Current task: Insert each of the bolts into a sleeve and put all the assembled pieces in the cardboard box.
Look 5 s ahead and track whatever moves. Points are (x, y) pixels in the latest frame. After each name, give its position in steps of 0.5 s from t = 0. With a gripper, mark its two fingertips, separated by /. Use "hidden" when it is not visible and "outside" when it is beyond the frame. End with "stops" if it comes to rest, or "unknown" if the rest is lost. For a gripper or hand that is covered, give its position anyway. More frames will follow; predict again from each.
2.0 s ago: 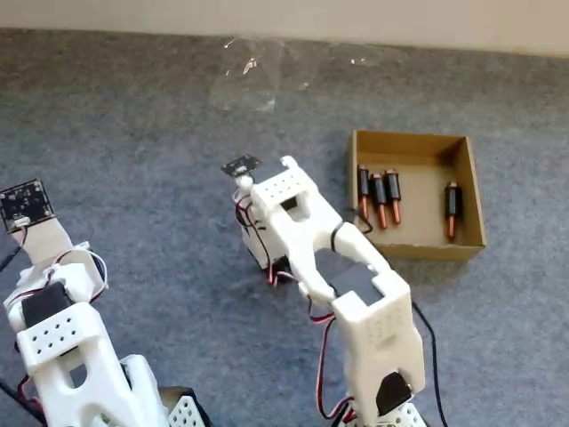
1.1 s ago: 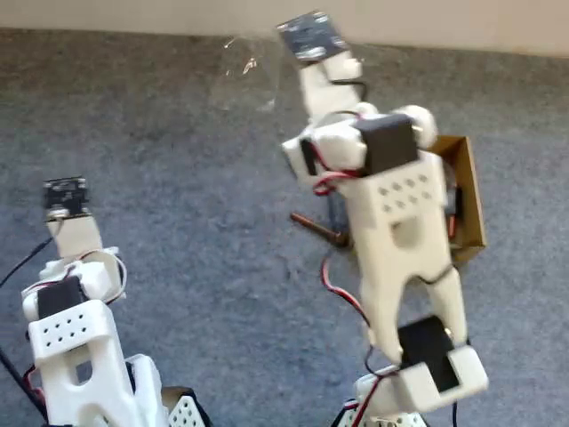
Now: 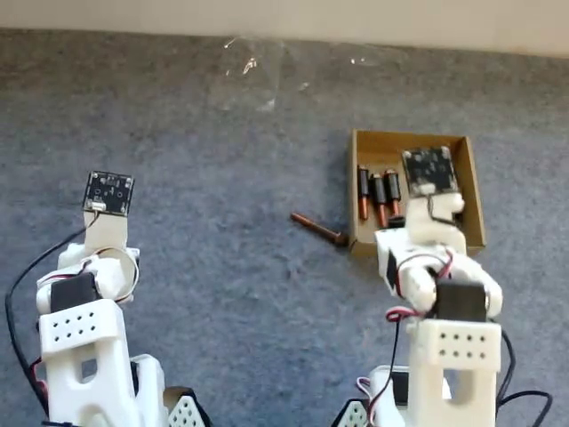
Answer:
black cylindrical sleeve: (397, 225) (398, 248) (412, 253) (437, 261) (451, 267) stops
left gripper: (116, 269)/(124, 270) (125, 261)/(132, 264) (160, 236)/(167, 242) (220, 218)/(225, 228) (277, 218)/(275, 236) (303, 210)/(298, 233) (326, 218)/(318, 240) (331, 221)/(323, 243) (331, 222)/(323, 243) (332, 224)/(324, 243) (332, 228)/(325, 242)
right gripper: (389, 226)/(405, 223) (388, 249)/(408, 247) (402, 252)/(422, 253) (426, 256)/(447, 261) (439, 261)/(460, 268) stops

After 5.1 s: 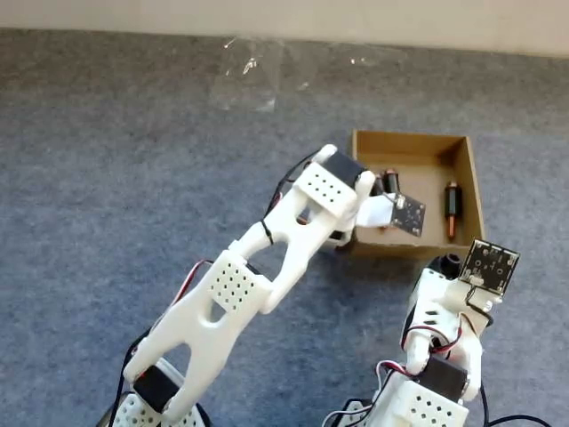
copper-coloured bolt: (320, 230) hidden hidden hidden hidden hidden hidden hidden hidden hidden (236, 176)
black cylindrical sleeve: (450, 266) (450, 266) (450, 266) (450, 266) (450, 266) (450, 266) (446, 264) (414, 256) (340, 252) (295, 243) (279, 235)
left gripper: (332, 229)/(325, 241) (332, 229)/(327, 240) (333, 229)/(329, 239) (323, 220)/(327, 230) (291, 204)/(300, 210) (275, 187)/(285, 191) (272, 170)/(282, 176) (258, 165)/(267, 174) (227, 179)/(238, 192) (225, 197)/(238, 209) (231, 176)/(250, 186)
right gripper: (438, 260)/(460, 267) (438, 260)/(460, 267) (438, 260)/(460, 267) (438, 260)/(460, 267) (438, 260)/(460, 267) (438, 260)/(460, 267) (435, 258)/(456, 265) (403, 253)/(424, 255) (329, 251)/(349, 246) (283, 243)/(303, 233) (266, 235)/(287, 224)

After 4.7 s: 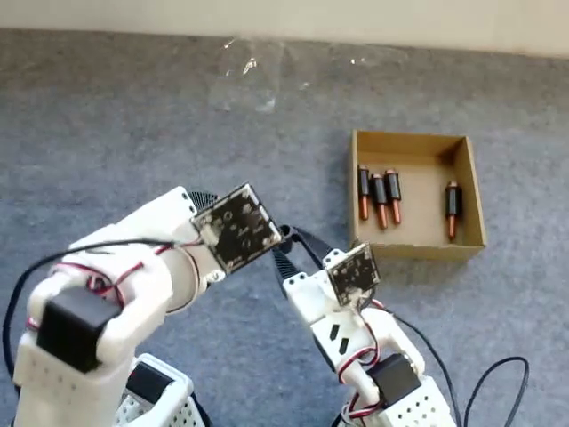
copper-coloured bolt: hidden (236, 176) (243, 159) (273, 168) (289, 181) (285, 180) (284, 180) (283, 188) (276, 211) (271, 216) (270, 216)
black cylindrical sleeve: (284, 238) (276, 233) (276, 233) hidden hidden hidden hidden hidden (274, 232) stops
left gripper: (229, 204)/(244, 215) (232, 162)/(252, 172) (237, 152)/(259, 159) (265, 164)/(288, 170) (280, 176)/(303, 183) (277, 176)/(299, 184) (275, 175)/(297, 183) (275, 184)/(296, 191) (267, 206)/(287, 213) (262, 211)/(284, 220) (261, 211)/(282, 219)
right gripper: (273, 239)/(293, 229) (263, 232)/(284, 222) stops

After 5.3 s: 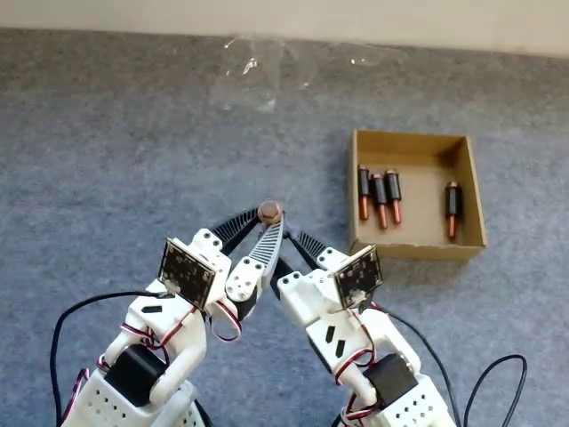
copper-coloured bolt: (269, 215) (273, 219) (277, 216) (275, 214) (276, 223) hidden (289, 222) (321, 219) (368, 195) hidden hidden
black cylindrical sleeve: (271, 231) (273, 232) (277, 230) (276, 230) (278, 233) (279, 234) (290, 233) (322, 230) (369, 206) hidden hidden
left gripper: (260, 211)/(282, 219) (264, 215)/(284, 223) (255, 200)/(292, 219) (250, 197)/(290, 213) (262, 206)/(300, 223) (252, 175)/(297, 202) (127, 138)/(143, 139) (103, 177)/(112, 176) (139, 246)/(147, 247) (156, 272)/(164, 273) (157, 276)/(165, 277)
right gripper: (260, 235)/(283, 230) (261, 234)/(284, 228) (265, 231)/(288, 224) (265, 231)/(287, 223) (266, 231)/(288, 223) (267, 231)/(289, 222) (278, 229)/(300, 222) (310, 226)/(332, 220) (356, 202)/(378, 199) (391, 179)/(410, 178) (410, 167)/(425, 168)

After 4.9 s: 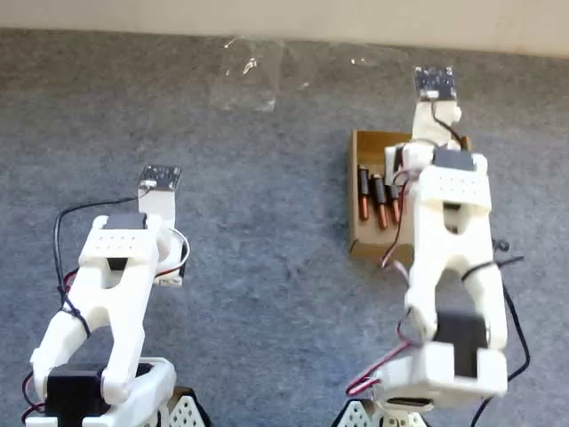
copper-coloured bolt: hidden (417, 181) hidden hidden hidden (406, 186) stops
black cylindrical sleeve: hidden (418, 173) hidden hidden hidden (406, 177) stops
left gripper: (157, 274)/(165, 275) (156, 284)/(164, 285) (154, 286)/(162, 287) (152, 282)/(160, 283) (150, 276)/(158, 277) (149, 274)/(157, 275) (149, 275)/(157, 276) (157, 282)/(165, 283) (160, 290)/(168, 291) (158, 298)/(166, 298) (156, 305)/(164, 305)
right gripper: (410, 166)/(425, 166) (411, 171)/(426, 172) (405, 179)/(419, 181) (401, 175)/(419, 177) (398, 168)/(421, 170) (401, 152)/(424, 154) (412, 123)/(431, 125) (423, 81)/(437, 82) (422, 98)/(433, 97) (414, 158)/(425, 157) (406, 218)/(416, 218)

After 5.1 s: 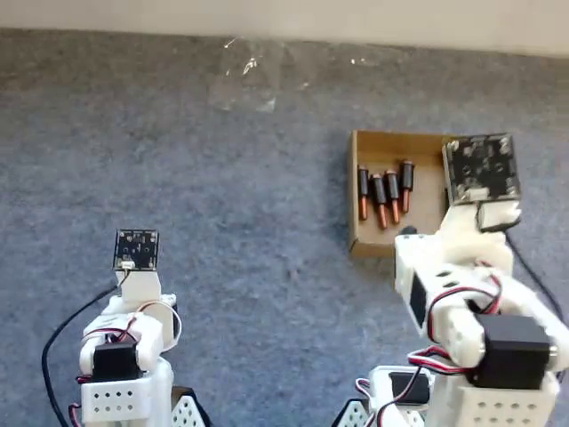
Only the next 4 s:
right gripper: (405, 230)/(414, 230) (386, 248)/(395, 248) (375, 264)/(383, 264) (369, 277)/(377, 276) (367, 286)/(375, 286) (366, 294)/(374, 294) (365, 299)/(373, 299) stops

